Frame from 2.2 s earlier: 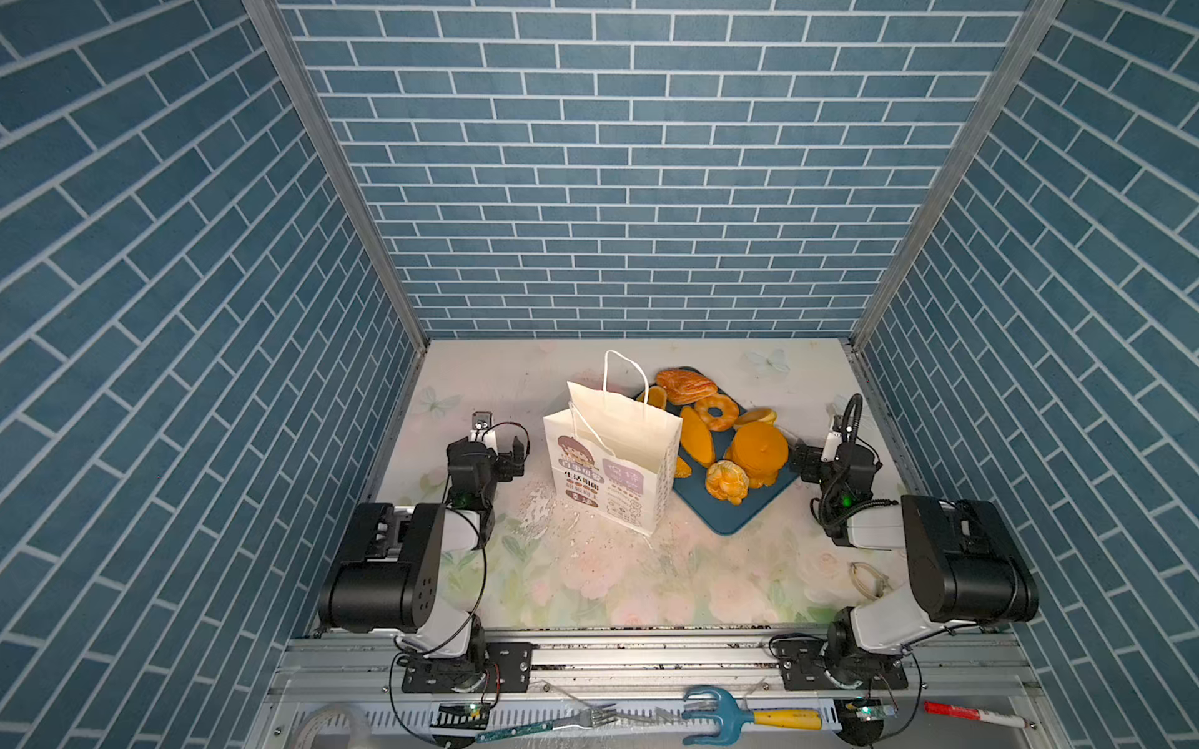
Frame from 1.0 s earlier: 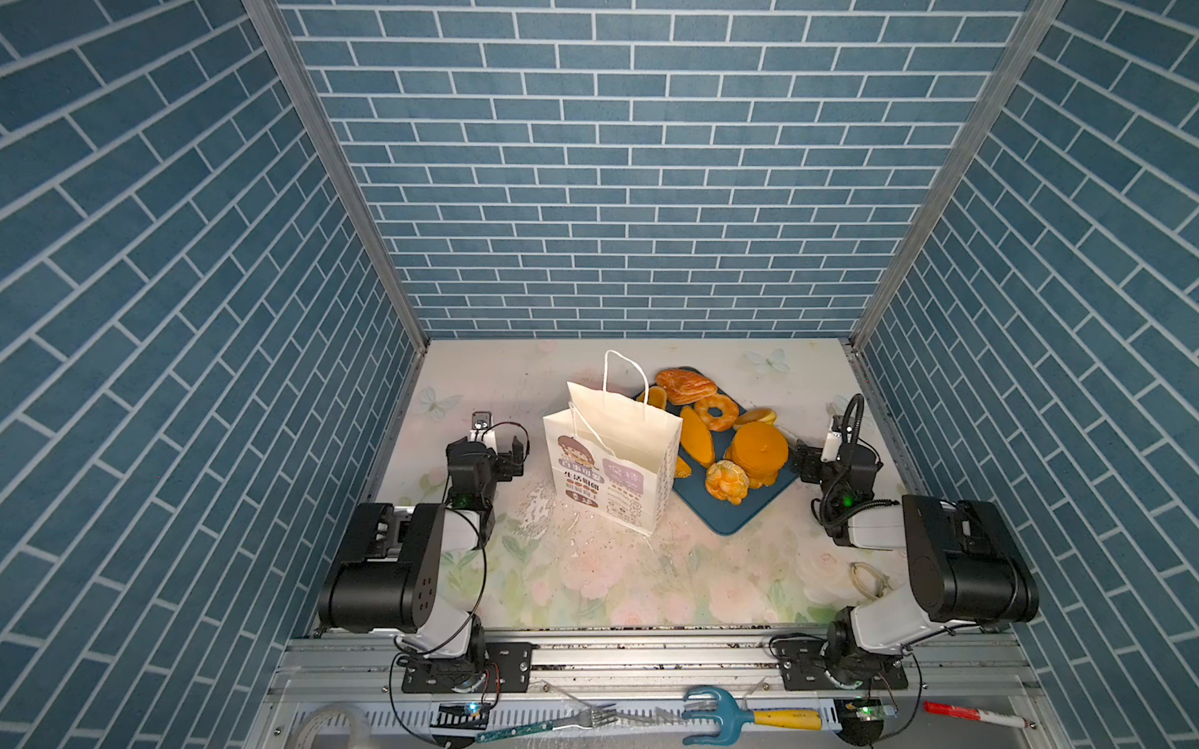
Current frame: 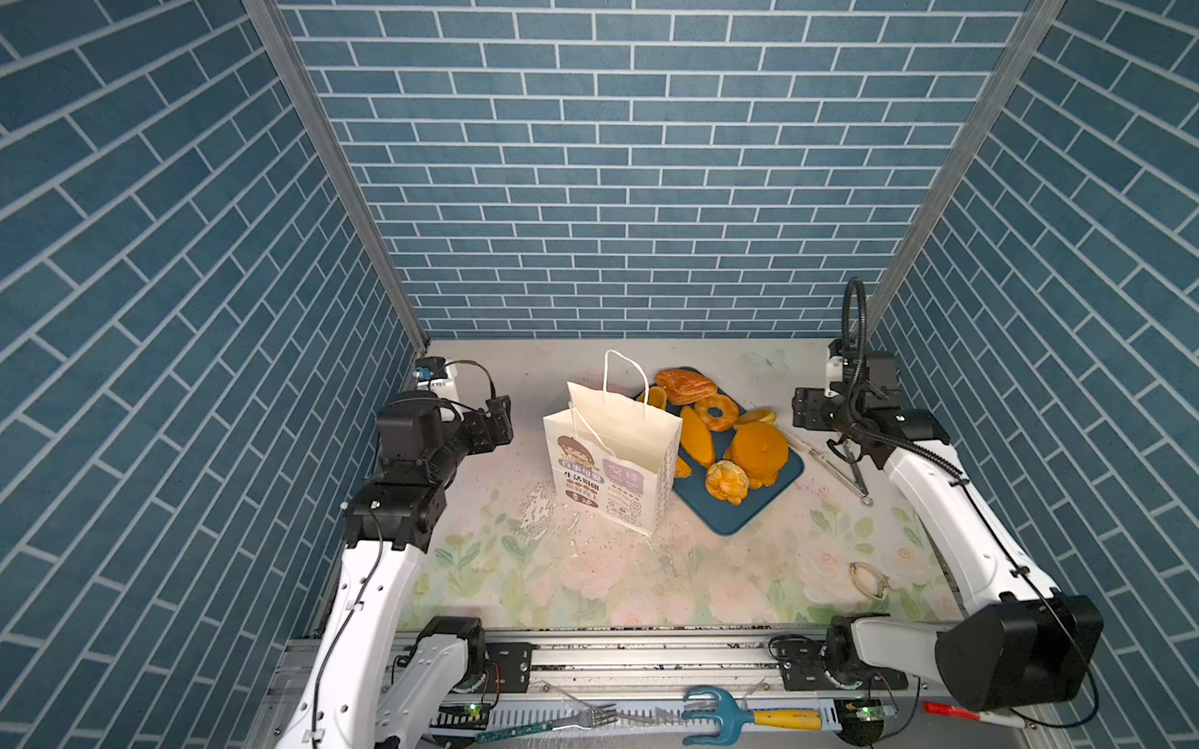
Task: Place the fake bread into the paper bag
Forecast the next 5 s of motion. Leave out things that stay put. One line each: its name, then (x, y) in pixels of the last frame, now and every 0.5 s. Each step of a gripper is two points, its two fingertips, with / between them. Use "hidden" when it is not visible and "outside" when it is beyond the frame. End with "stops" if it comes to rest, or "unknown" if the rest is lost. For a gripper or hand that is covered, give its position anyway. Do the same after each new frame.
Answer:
white paper bag: (613, 457) (613, 457) (613, 457) (613, 457) (611, 457) (605, 446) (598, 442) (598, 442) (597, 439) (585, 434) (585, 434)
robot's left gripper: (458, 407)/(508, 399) (504, 405)/(556, 404) (511, 408)/(566, 405) (566, 410)/(613, 413) (576, 388)/(585, 388) (562, 363)/(567, 364) (549, 352)/(559, 353) (543, 373)/(563, 375) (551, 356)/(553, 356) (529, 361)/(550, 361) (501, 371)/(538, 369)
robot's right gripper: (793, 402)/(835, 404) (737, 416)/(772, 410) (702, 434)/(735, 424) (686, 437)/(715, 425) (678, 455)/(704, 444) (668, 438)/(695, 427) (686, 410)/(719, 400) (690, 417)/(721, 407) (700, 430)/(731, 420) (710, 427)/(746, 418) (770, 414)/(815, 411)

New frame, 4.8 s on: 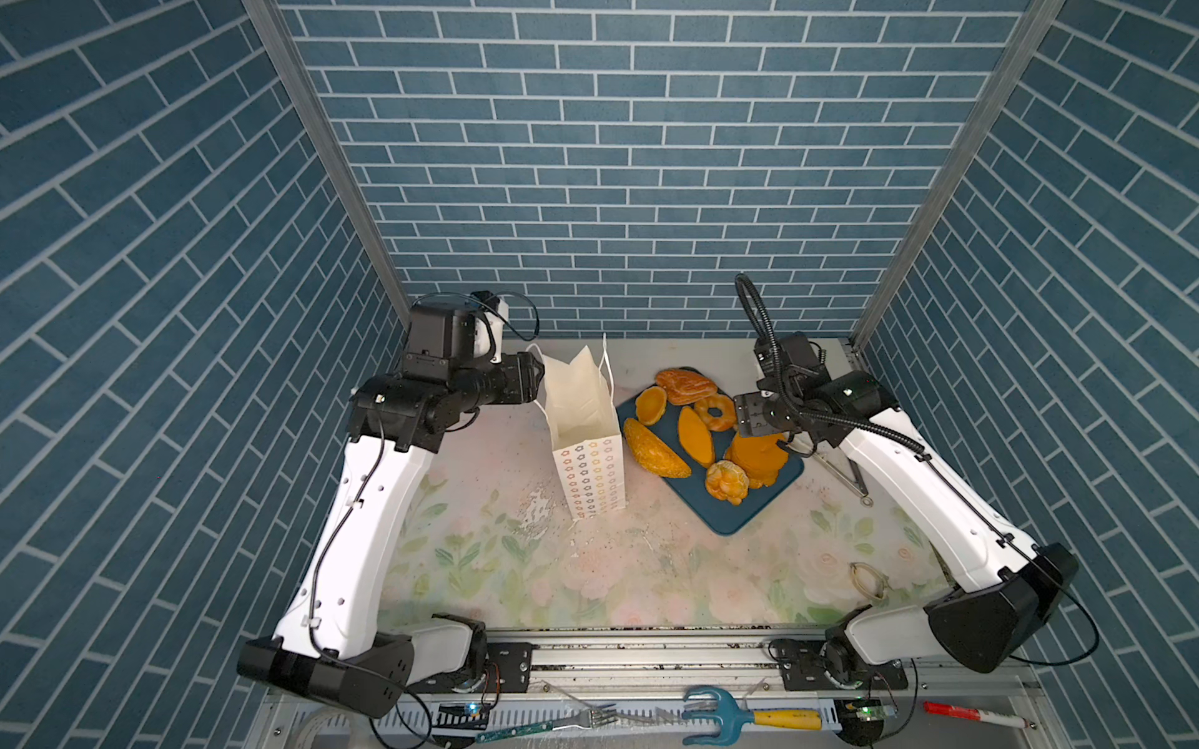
robot's left gripper: (509, 370)/(543, 369) (490, 366)/(527, 362) (494, 355)/(531, 352) (500, 342)/(536, 340) (500, 341)/(537, 340) (500, 346)/(537, 345) (500, 351)/(537, 350) (497, 356)/(534, 355) stops
robot's right gripper: (741, 414)/(785, 407) (824, 432)/(871, 440) (840, 460)/(881, 470) (834, 472)/(873, 480) (828, 470)/(862, 479) (826, 465)/(855, 478) (813, 462)/(842, 480) (823, 459)/(858, 470) (820, 465)/(854, 476) (816, 470)/(846, 484) (814, 462)/(842, 471)

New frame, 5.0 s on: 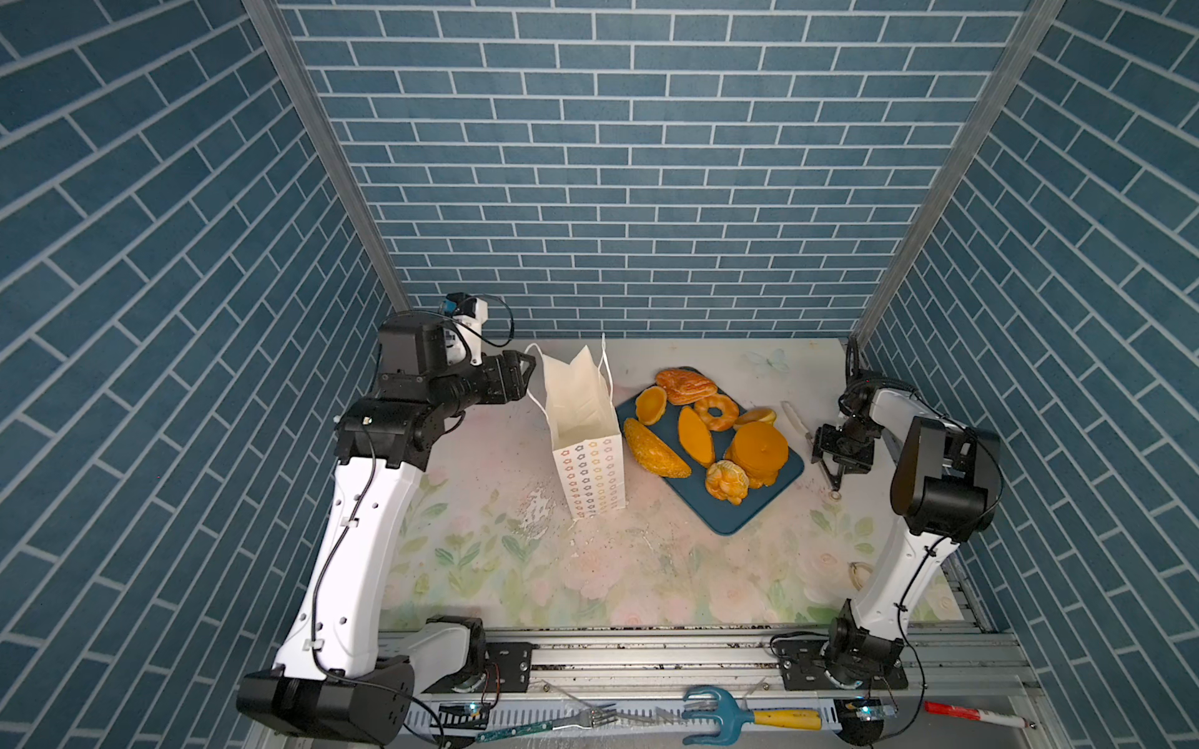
metal tongs with white tips: (824, 448) (824, 444) (824, 444) (824, 444) (824, 444) (824, 442) (827, 430) (831, 403) (823, 389) (752, 408) (700, 433)
robot's left gripper: (497, 363)/(534, 361) (497, 364)/(534, 362) (497, 364)/(534, 363) (496, 364)/(534, 363) (495, 364)/(533, 362) (491, 364)/(529, 363) (486, 366)/(524, 364) (483, 366)/(522, 363) (478, 364)/(519, 362) (476, 375)/(517, 373) (478, 381)/(519, 377)
robot's right gripper: (814, 462)/(843, 471) (811, 457)/(836, 469) (812, 458)/(841, 469) (811, 459)/(840, 466) (810, 458)/(839, 466) (811, 459)/(837, 466) (823, 443)/(847, 450) (830, 420)/(856, 426) (833, 402)/(861, 405) (771, 419)/(795, 410) (721, 445)/(739, 429)

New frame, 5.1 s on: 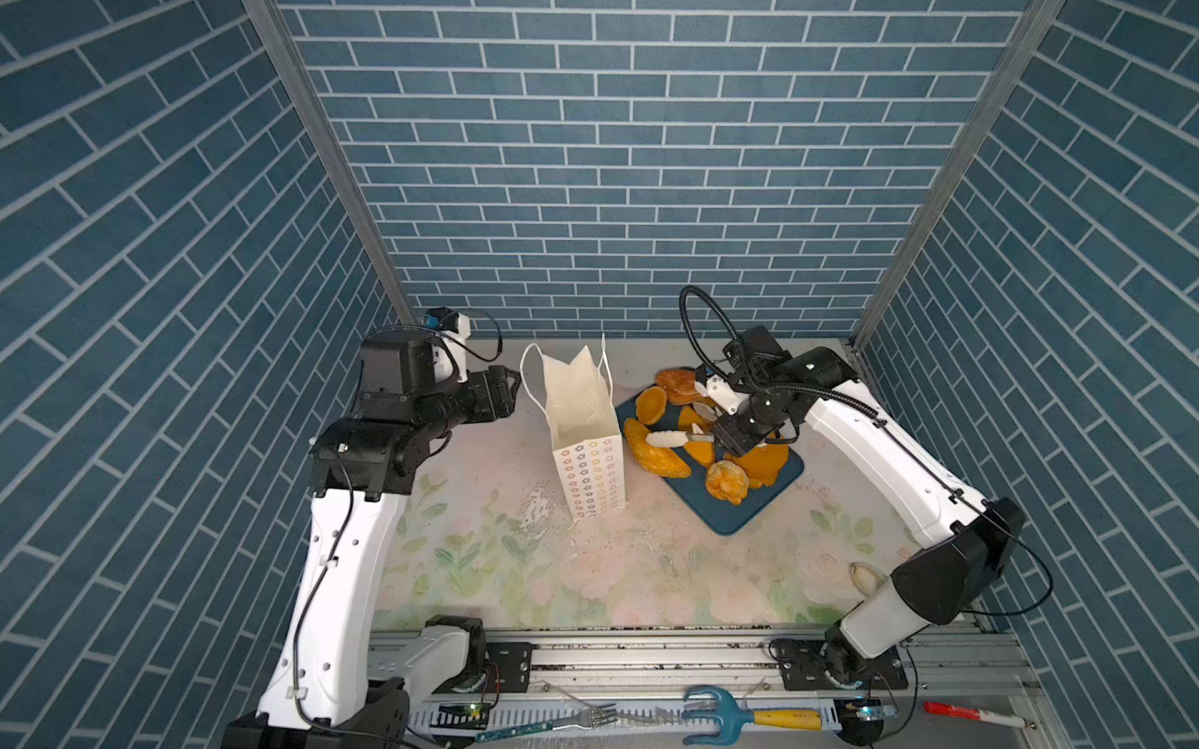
metal tongs with white tips: (695, 436) (679, 444) (674, 449) (682, 442) (694, 408) (714, 346) (666, 326) (614, 341) (590, 374) (594, 403) (602, 412)
large oval golden bread loaf: (656, 449) (656, 449) (656, 449) (659, 438) (669, 394) (688, 322) (636, 295) (579, 308) (562, 350) (570, 382) (580, 398)
robot's left gripper: (478, 381)/(519, 377) (480, 381)/(521, 377) (486, 380)/(527, 377) (486, 379)/(527, 375) (484, 378)/(526, 374) (488, 366)/(530, 363) (500, 367)/(537, 365) (510, 375)/(520, 374) stops
robot's right gripper: (718, 446)/(737, 430) (699, 456)/(715, 439) (692, 460)/(705, 447) (697, 452)/(707, 442) (713, 430)/(724, 421) (731, 369)/(746, 363) (696, 341)/(710, 334) (643, 366)/(656, 356) (615, 393)/(628, 386) (618, 426)/(631, 420) (624, 437)/(642, 429)

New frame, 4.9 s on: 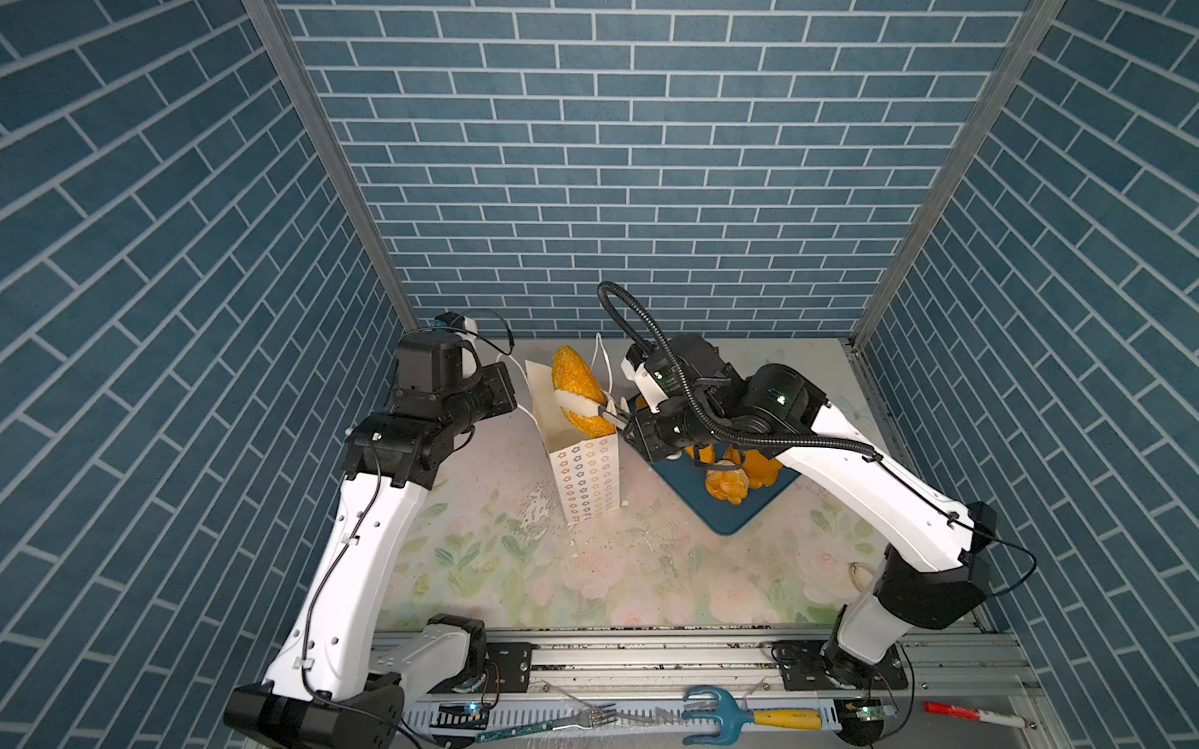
metal tongs with white tips: (603, 414) (594, 401) (588, 371) (645, 386) (702, 400) (718, 415) (705, 430) (706, 433) (705, 433) (708, 433) (706, 404)
large oval golden bread loaf: (583, 393) (564, 429) (560, 429) (557, 433) stops
pointed orange bread piece: (695, 436) (695, 436) (695, 436) (695, 436) (695, 436) (695, 436) (695, 436) (695, 436) (695, 436) (697, 436) (691, 412)
robot's right gripper: (625, 436)/(641, 429) (617, 426)/(644, 414) (613, 399)/(637, 385) (667, 357)/(692, 346) (749, 389)/(775, 383) (727, 445)/(751, 438) (712, 447)/(736, 438) (710, 446)/(730, 438) (710, 448)/(724, 441) (714, 444)/(727, 438) (715, 420)/(728, 415)

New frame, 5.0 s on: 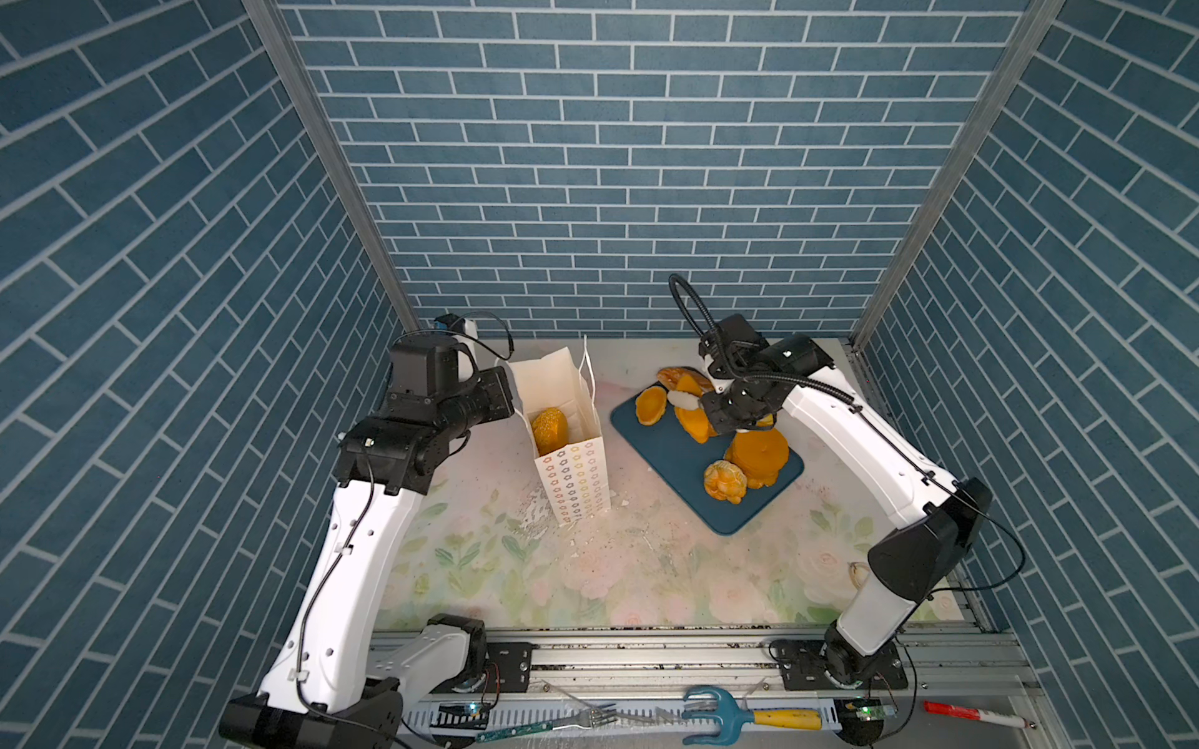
metal tongs with white tips: (706, 404) (678, 303) (589, 346) (580, 399) (579, 389) (621, 346) (702, 352) (682, 395) (669, 398) (667, 404) (674, 412)
pointed orange bread piece: (691, 412) (648, 288) (553, 334) (556, 394) (558, 438) (560, 452) stops
robot's right gripper: (715, 420)/(728, 414) (696, 335)/(709, 330) (614, 373)/(625, 363) (606, 429)/(618, 418) (604, 421)/(624, 402) (638, 381)/(659, 363) (722, 368)/(746, 359) (689, 413)/(709, 409) (673, 415)/(694, 414) (665, 420)/(682, 418) (675, 427)/(687, 426)

